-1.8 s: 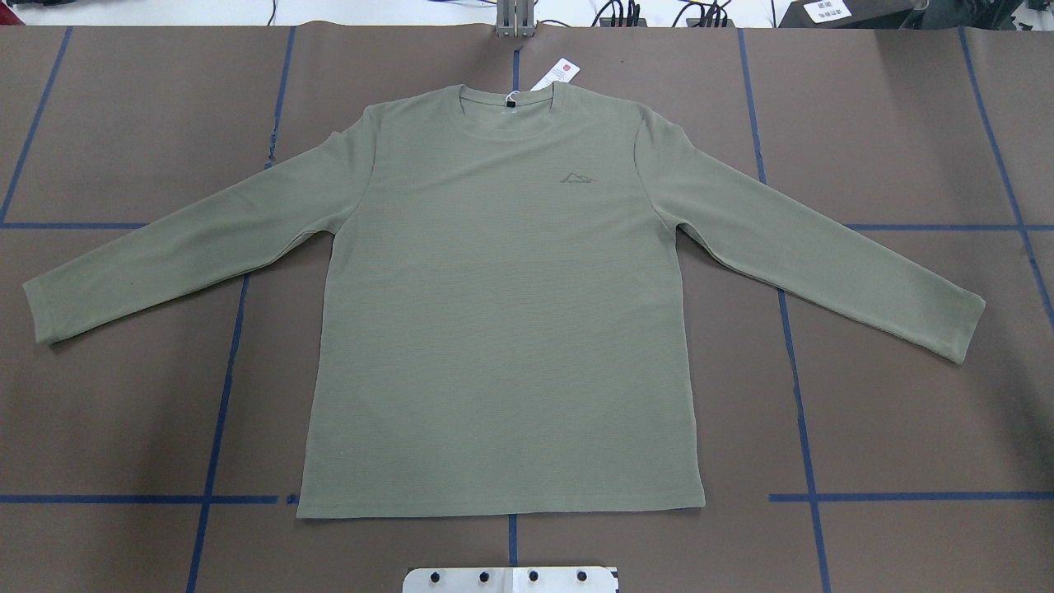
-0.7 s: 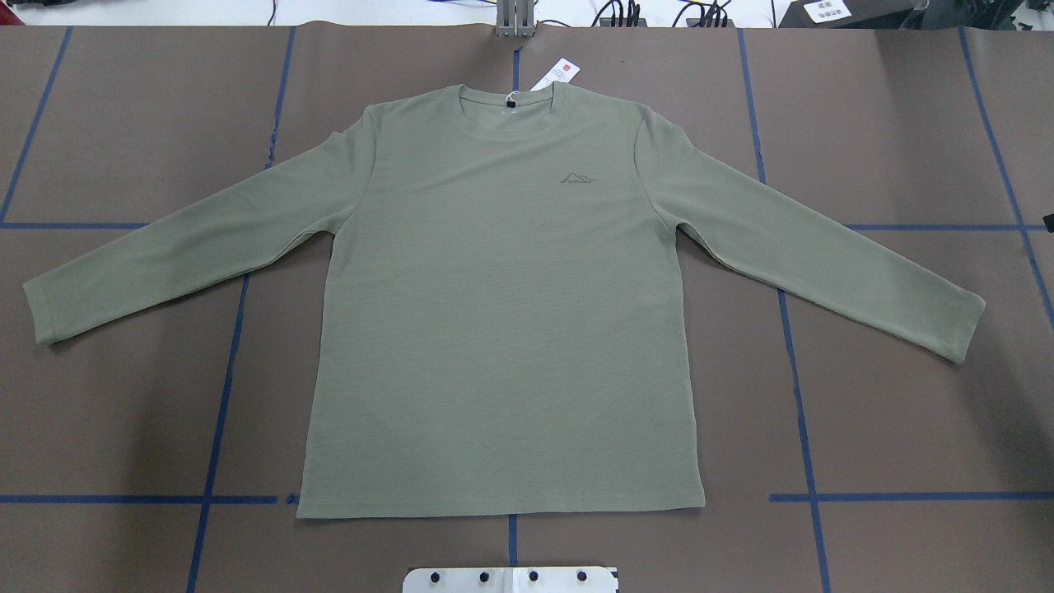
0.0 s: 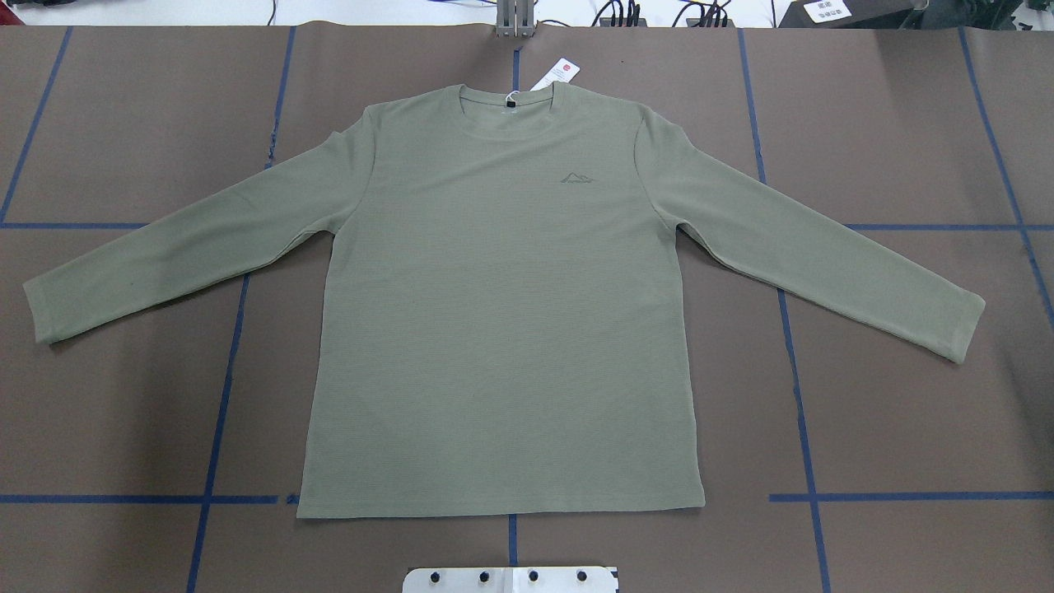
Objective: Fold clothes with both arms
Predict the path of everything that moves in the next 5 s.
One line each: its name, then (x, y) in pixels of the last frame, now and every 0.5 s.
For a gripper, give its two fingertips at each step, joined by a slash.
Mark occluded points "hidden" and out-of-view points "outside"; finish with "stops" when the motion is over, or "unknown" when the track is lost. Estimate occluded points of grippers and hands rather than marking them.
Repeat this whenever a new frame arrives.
green long-sleeve shirt: (504, 293) (504, 293) (504, 293) (504, 293) (504, 293) (504, 293) (503, 293) (497, 293) (486, 293) (472, 296) (467, 298)
robot's right gripper: outside (1018, 279)/outside (975, 287)/(1012, 285) (954, 295)/(988, 293) (950, 300)/(982, 298) (953, 299)/(967, 297) (952, 295)/(953, 295) (911, 252)/(912, 252) (748, 163)/(750, 163) (537, 96)/(538, 97) (407, 127)/(409, 128)

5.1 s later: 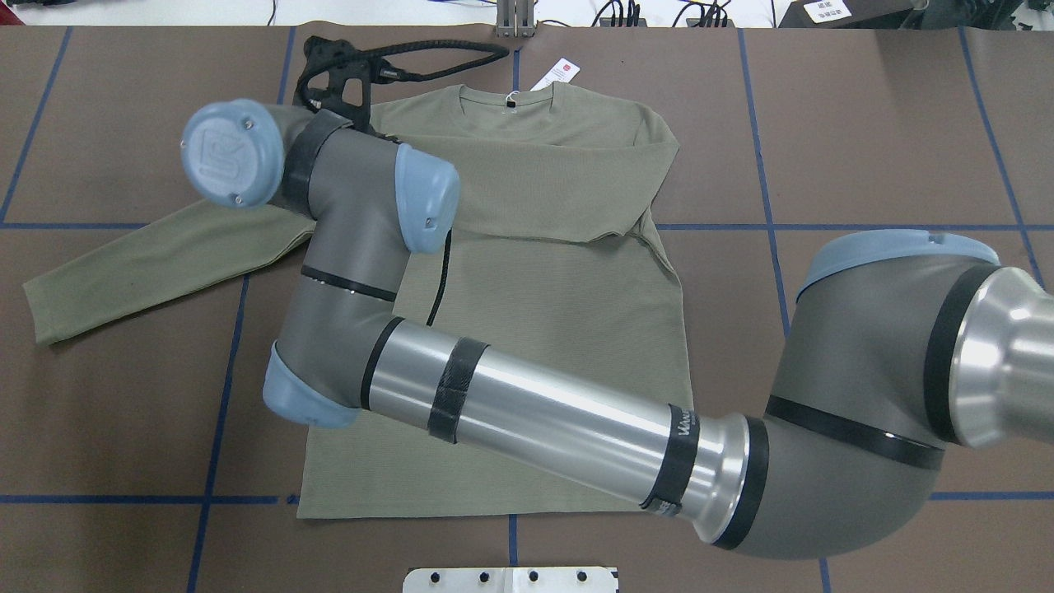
robot's left gripper: outside outside outside outside outside outside outside/(22, 316) outside/(37, 339) (16, 307)/(48, 347) (24, 314)/(53, 352) (43, 324)/(50, 333)
robot's right gripper: (392, 141)/(393, 142) (349, 158)/(353, 159) (280, 145)/(322, 159) (337, 111)/(406, 128) (552, 98)/(625, 98) (779, 132)/(850, 119) (852, 157)/(924, 142) stops

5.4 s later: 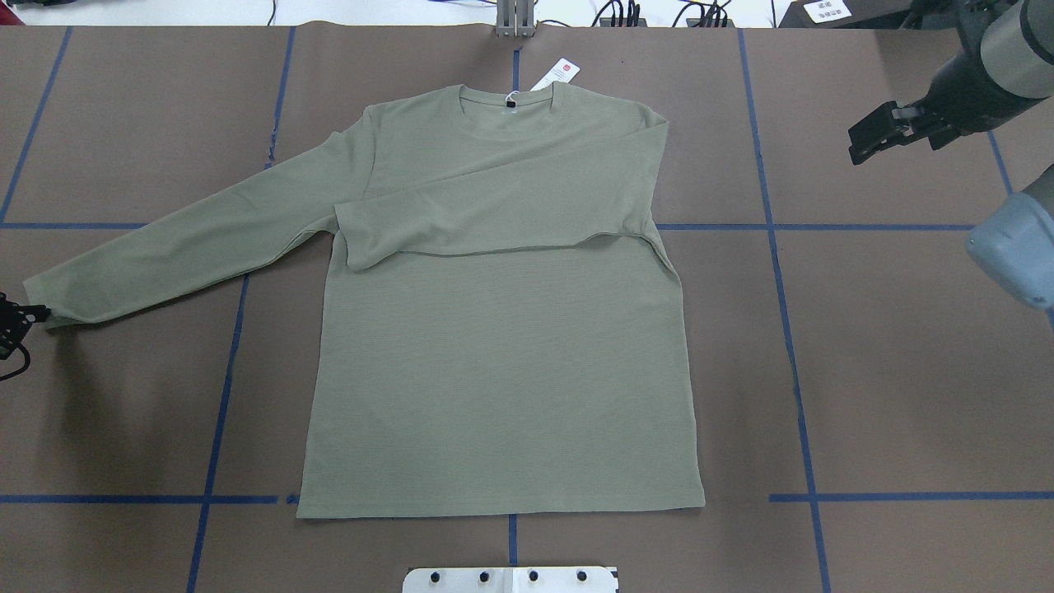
green long-sleeve shirt: (466, 298) (472, 298) (485, 298) (499, 301) stops
robot's left gripper: (47, 315)/(47, 315) (84, 263)/(84, 263) (208, 157)/(209, 158) (406, 80)/(406, 80) (596, 121)/(596, 121) (648, 174)/(651, 175) (573, 162)/(622, 165) (406, 131)/(469, 155) (210, 108)/(264, 149) (116, 142)/(166, 182) (110, 160)/(161, 189)
robot's right gripper: (855, 158)/(928, 144) (857, 159)/(930, 145) (872, 163)/(944, 147) (943, 141)/(1012, 119) (994, 135)/outside (998, 136)/outside (976, 130)/(1041, 106) (819, 129)/(888, 113) (644, 172)/(708, 165) (571, 205)/(624, 199) (556, 230)/(596, 224)

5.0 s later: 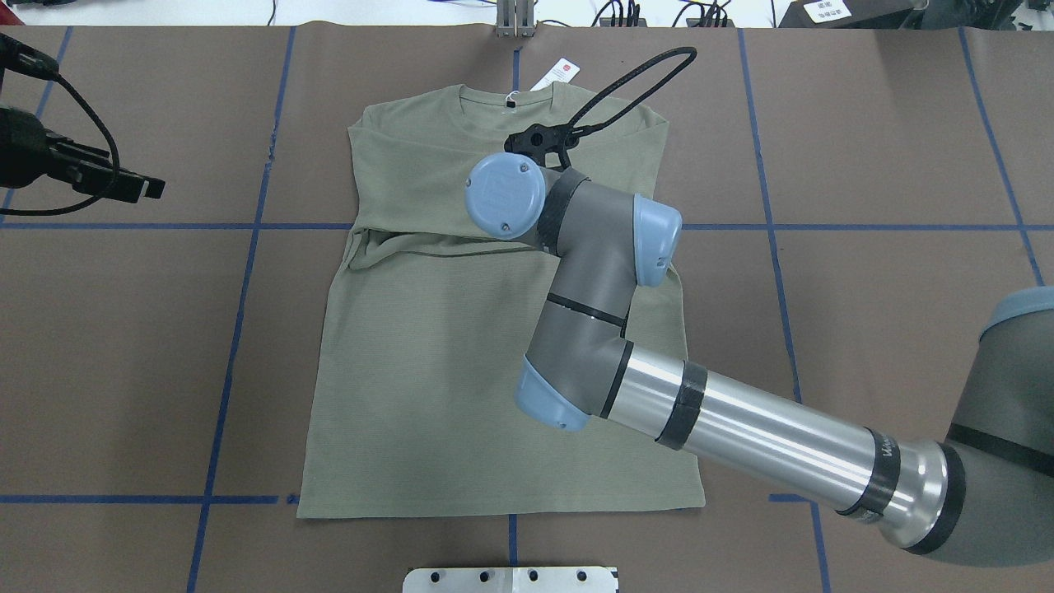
robot's left gripper: (109, 160)/(161, 189) (110, 161)/(162, 189) (110, 161)/(162, 189) (111, 161)/(163, 189) (112, 160)/(164, 188) (114, 159)/(166, 187) (116, 158)/(168, 186) (116, 158)/(168, 185) (121, 154)/(174, 180) (155, 158)/(209, 176) (226, 222)/(283, 223)
robot's right gripper: (557, 228)/(597, 222) (552, 247)/(586, 240) (557, 244)/(587, 237) (561, 244)/(581, 240) (571, 243)/(572, 243) (598, 203)/(599, 203) (645, 179)/(646, 179) (650, 177)/(657, 173) (600, 197)/(644, 185) (584, 204)/(644, 199) (627, 255)/(692, 272)

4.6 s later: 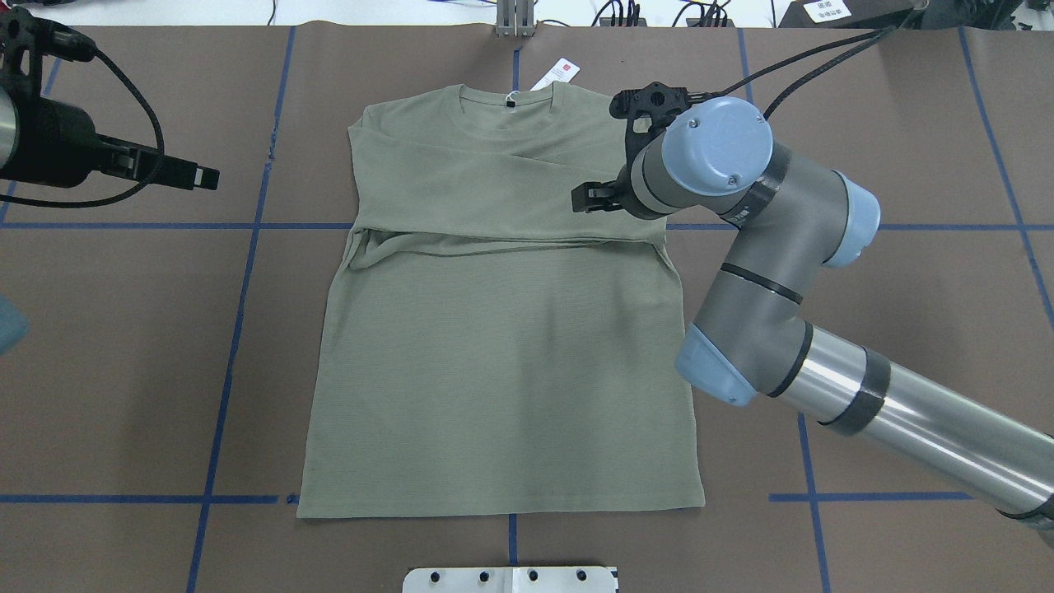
robot's left gripper: (161, 163)/(215, 179) (237, 233)/(294, 231) (273, 344)/(323, 331) (296, 428)/(332, 413) (289, 478)/(329, 465) (291, 493)/(331, 481) (293, 498)/(333, 486) (296, 504)/(336, 492) (301, 509)/(341, 498) (321, 511)/(342, 505) (327, 510)/(335, 508)
robot's right gripper: (589, 206)/(650, 202) (628, 265)/(692, 285) (630, 367)/(678, 400) (643, 403)/(687, 436) (640, 411)/(686, 444) (638, 416)/(684, 448) stops

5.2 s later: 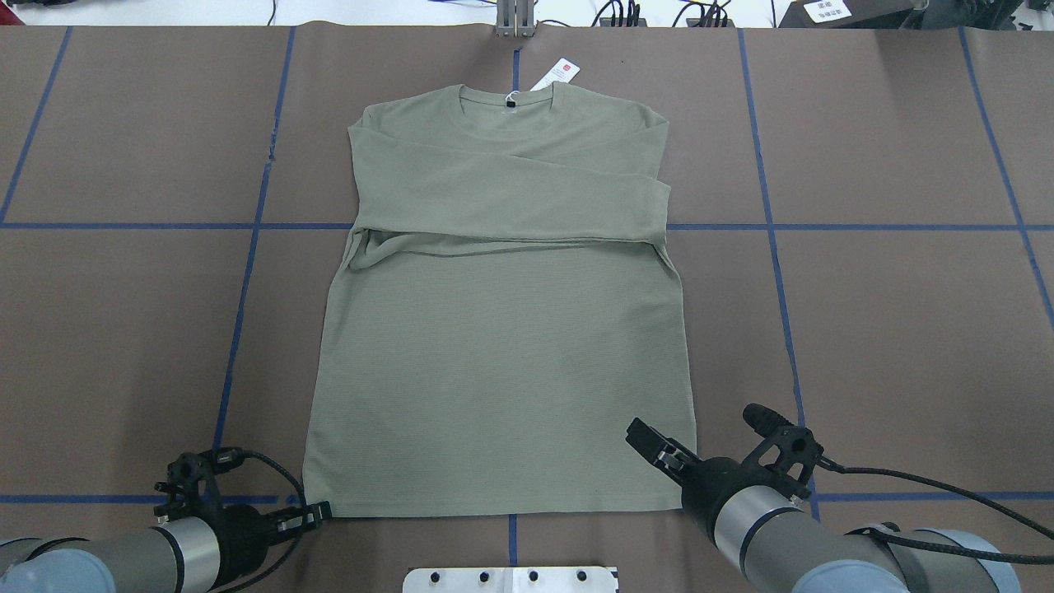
green long-sleeve shirt: (506, 305) (506, 305) (506, 305) (506, 305) (506, 305) (506, 305) (508, 315) (514, 339) (511, 354) (507, 283) (507, 269)
robot's left gripper: (329, 509)/(330, 508) (331, 507)/(333, 507) (332, 509)/(333, 508) (332, 510)/(333, 509) (331, 510)/(332, 510) (332, 510)/(333, 510) (339, 507)/(340, 507) (318, 522)/(320, 521) (284, 489)/(286, 488) (301, 317)/(302, 317) (324, 191)/(326, 191)
robot's right gripper: (634, 426)/(680, 456) (646, 455)/(684, 483) (670, 466)/(709, 491) (679, 478)/(718, 501) (680, 480)/(709, 498) (684, 484)/(700, 494) (693, 484)/(695, 486) (739, 503)/(741, 504) (764, 475)/(767, 476) (693, 325)/(695, 326) (675, 221)/(678, 222)

